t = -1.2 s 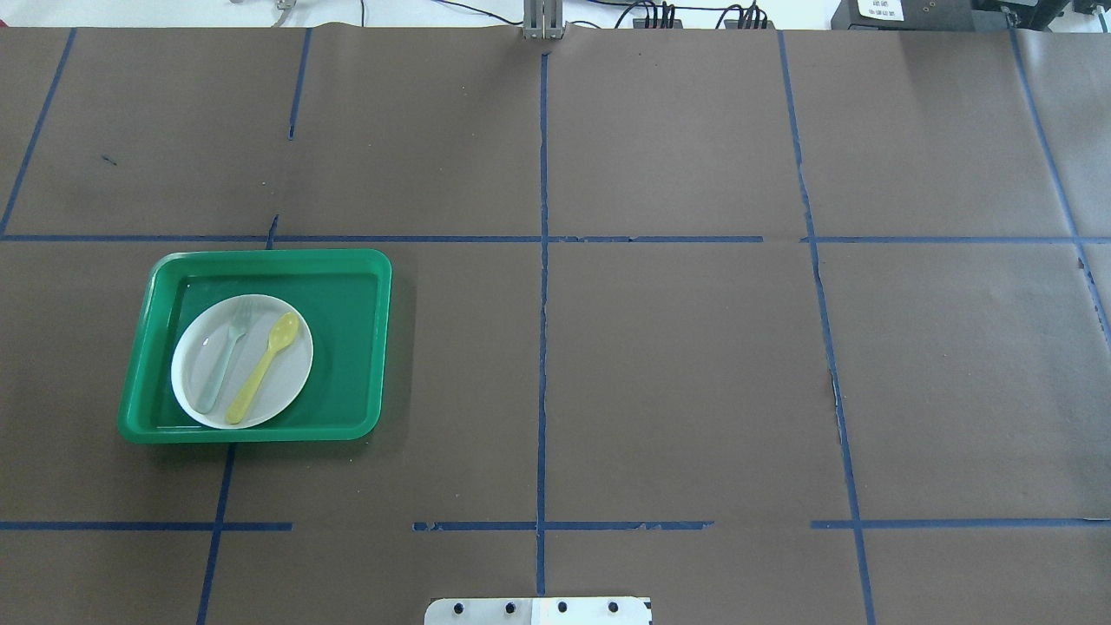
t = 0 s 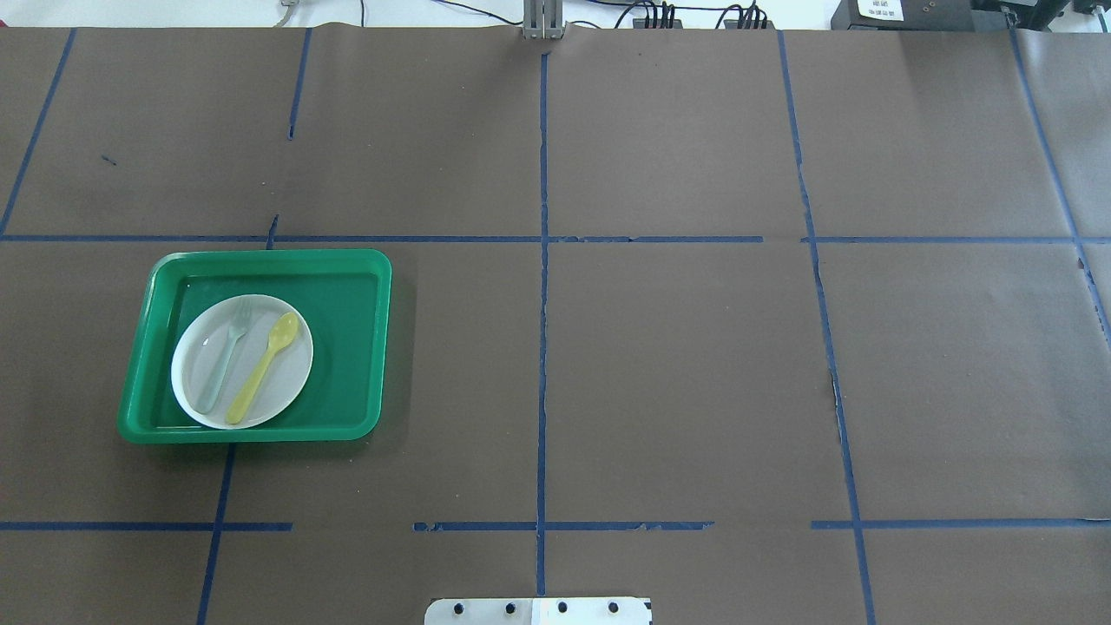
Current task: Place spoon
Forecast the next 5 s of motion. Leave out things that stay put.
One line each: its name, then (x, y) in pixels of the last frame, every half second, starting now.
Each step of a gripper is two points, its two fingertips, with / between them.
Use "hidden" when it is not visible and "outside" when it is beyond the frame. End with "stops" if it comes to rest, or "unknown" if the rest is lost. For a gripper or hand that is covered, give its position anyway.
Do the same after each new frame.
robot's left gripper: outside outside/(49, 224) (163, 248)/(222, 268) (229, 311)/(283, 333) (242, 335)/(292, 357) (244, 341)/(290, 361) (239, 347)/(281, 365) (244, 353)/(278, 367) (251, 359)/(272, 368) (256, 361)/(264, 364) (269, 352)/(279, 353)

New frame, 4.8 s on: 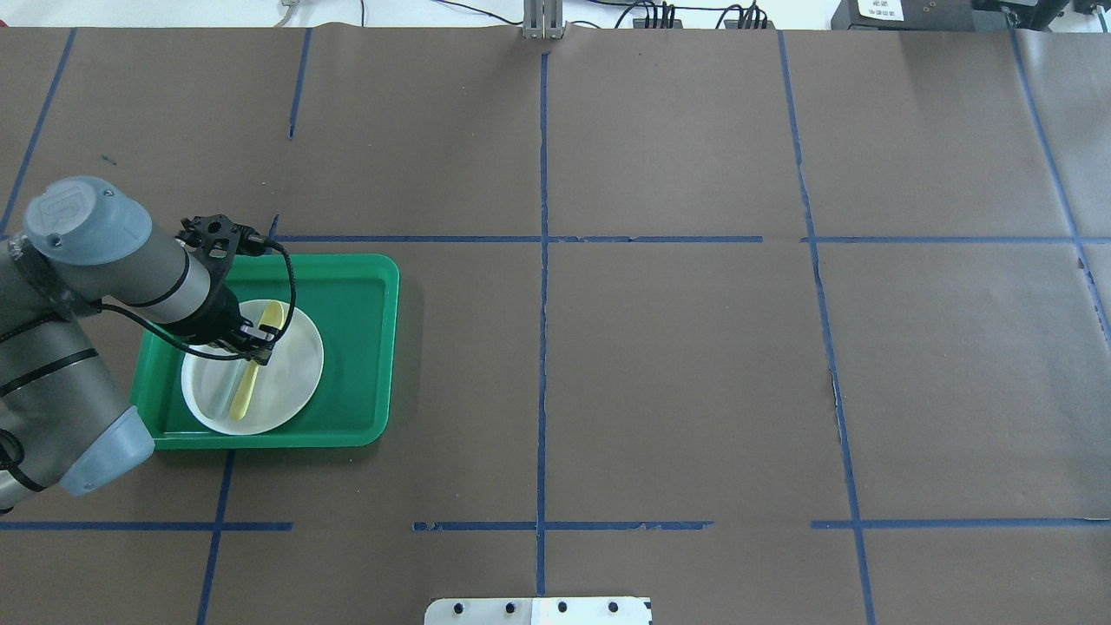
yellow plastic spoon: (255, 356) (307, 344) (339, 342) (346, 344) stops
robot's left gripper: (256, 354)/(265, 357) (310, 340)/(320, 340) (338, 340)/(348, 339) (341, 339)/(353, 338) (307, 292)/(350, 286) (176, 183)/(221, 178) outside/(40, 136) outside outside outside outside

